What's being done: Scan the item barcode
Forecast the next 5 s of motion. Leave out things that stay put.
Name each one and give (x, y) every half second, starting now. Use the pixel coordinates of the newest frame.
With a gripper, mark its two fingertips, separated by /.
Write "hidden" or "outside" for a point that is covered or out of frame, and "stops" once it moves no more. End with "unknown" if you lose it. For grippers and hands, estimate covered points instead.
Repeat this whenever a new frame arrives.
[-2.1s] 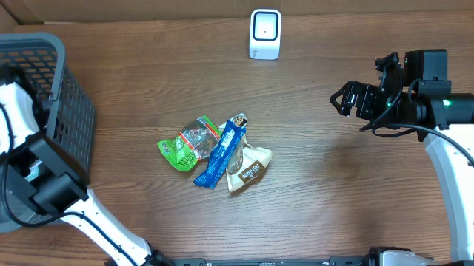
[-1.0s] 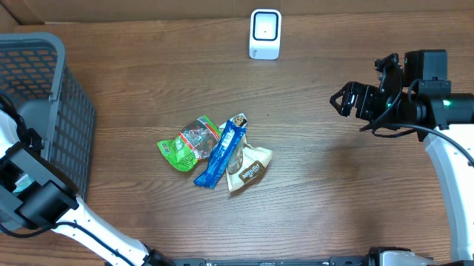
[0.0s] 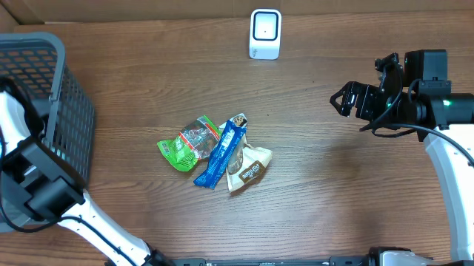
teal snack packet: hidden (52, 91) (106, 47) (184, 111) (207, 136) (208, 138) (208, 138) (208, 138) (208, 138) (207, 137) (205, 135)
robot's left gripper: (49, 148)/(49, 148) (4, 76)/(4, 76) (83, 38)/(83, 38) (190, 117)/(190, 117) (203, 143)/(207, 142) (200, 130)/(223, 125) (172, 62)/(204, 59) (165, 57)/(188, 55) (170, 62)/(188, 61) (170, 62)/(189, 60) (159, 62)/(201, 58)
robot's right gripper: (332, 100)/(363, 110) (332, 98)/(363, 106) (335, 94)/(364, 102) (336, 95)/(367, 103) (336, 95)/(367, 102) (333, 94)/(364, 101) (288, 98)/(312, 101) (235, 138)/(252, 142) (220, 152)/(238, 155) (216, 162)/(233, 164) (216, 159)/(228, 162)

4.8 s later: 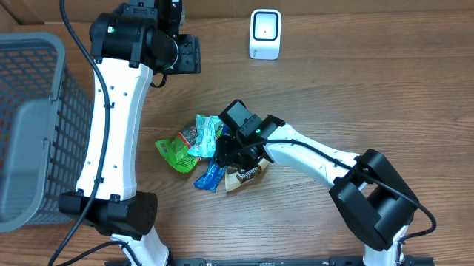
blue cookie packet: (220, 157) (221, 156) (240, 143) (268, 124) (284, 116) (283, 124) (283, 124) (283, 124) (291, 116) (298, 107) (303, 91)
beige and brown snack bag: (242, 153) (242, 152) (244, 150) (248, 148) stops
robot's left gripper: (165, 62)/(194, 59) (158, 62)/(201, 58) (153, 60)/(196, 56) stops
robot's right gripper: (215, 162)/(231, 164) (223, 159)/(223, 159) (230, 153)/(230, 153) (267, 126)/(267, 126) (291, 119)/(292, 118) (288, 105)/(316, 96) (292, 122)/(315, 119) (285, 137)/(303, 133) (283, 138)/(297, 134) (293, 142)/(296, 142) (302, 100)/(305, 100)

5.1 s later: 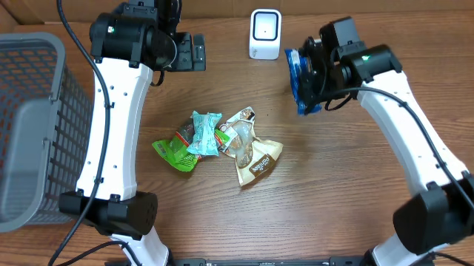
blue cookie packet: (302, 81) (290, 54) (294, 46) (297, 65) (301, 87) (310, 102) (298, 114) (294, 117) stops
robot's right gripper: (301, 93)/(303, 93) (298, 84)/(301, 83) (302, 77)/(305, 75) (299, 75)/(301, 74) (306, 104)/(308, 103) (319, 116)/(320, 116) (286, 129)/(310, 122) (290, 101)/(321, 99) (304, 100)/(318, 102) (292, 109)/(302, 109) (292, 116)/(297, 116)

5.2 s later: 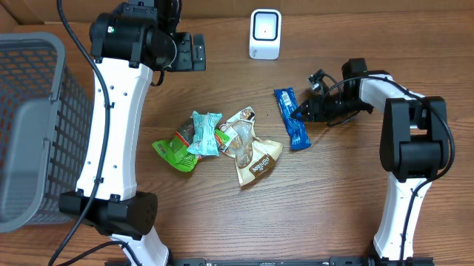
blue cookie packet: (292, 119) (300, 109) (306, 90) (303, 38) (299, 20) (292, 23) (286, 26) (286, 23) (286, 23) (277, 37) (326, 58)
robot's right gripper: (292, 117)/(296, 117) (296, 119)/(296, 119) (308, 87)/(308, 87) (302, 21)/(302, 21) (292, 16)/(292, 16) (280, 21)/(280, 21) (284, 28)/(284, 28) (289, 20)/(289, 19) (289, 20)/(289, 19) (276, 30)/(276, 30) (346, 57)/(346, 57)

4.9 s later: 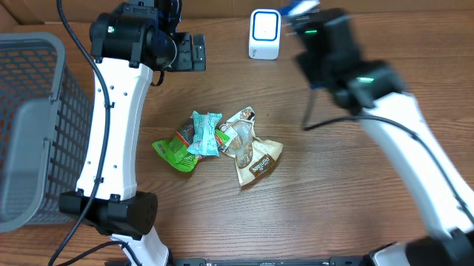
blue cookie packet: (307, 46) (398, 106) (404, 143) stops
beige and brown snack bag: (249, 148) (249, 148) (249, 148) (249, 148) (249, 148) (249, 148) (253, 144) (266, 112) (272, 85) (280, 65) (290, 47)
robot's right gripper: (316, 45)/(316, 45) (402, 104)/(402, 104) (387, 108)/(404, 119) (327, 84)/(345, 90) (255, 137)/(278, 129) (245, 150)/(265, 140) (254, 156)/(254, 156) (268, 125)/(268, 125) (278, 89)/(279, 88) (280, 78)/(281, 77) (305, 41)/(306, 40)

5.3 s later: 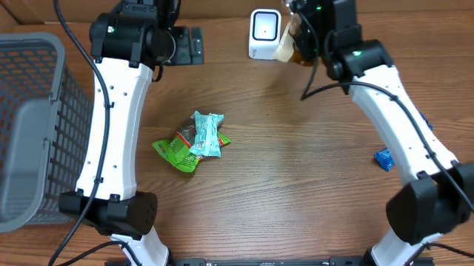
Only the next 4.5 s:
beige and brown snack bag: (296, 35) (299, 30) (292, 27) (286, 25) (279, 28) (277, 29) (262, 45) (246, 73) (323, 77) (386, 97)
robot's left gripper: (145, 53)/(189, 47) (73, 79)/(112, 57) (75, 76)/(117, 61) stops
robot's right gripper: (306, 24)/(307, 24) (305, 22)/(306, 21) (291, 29)/(292, 28) (293, 17)/(293, 16) (288, 29)/(289, 28) (286, 28)/(287, 27) (276, 38)/(276, 37) (255, 79)/(255, 78) (333, 71)/(334, 71) (394, 111)/(395, 111)

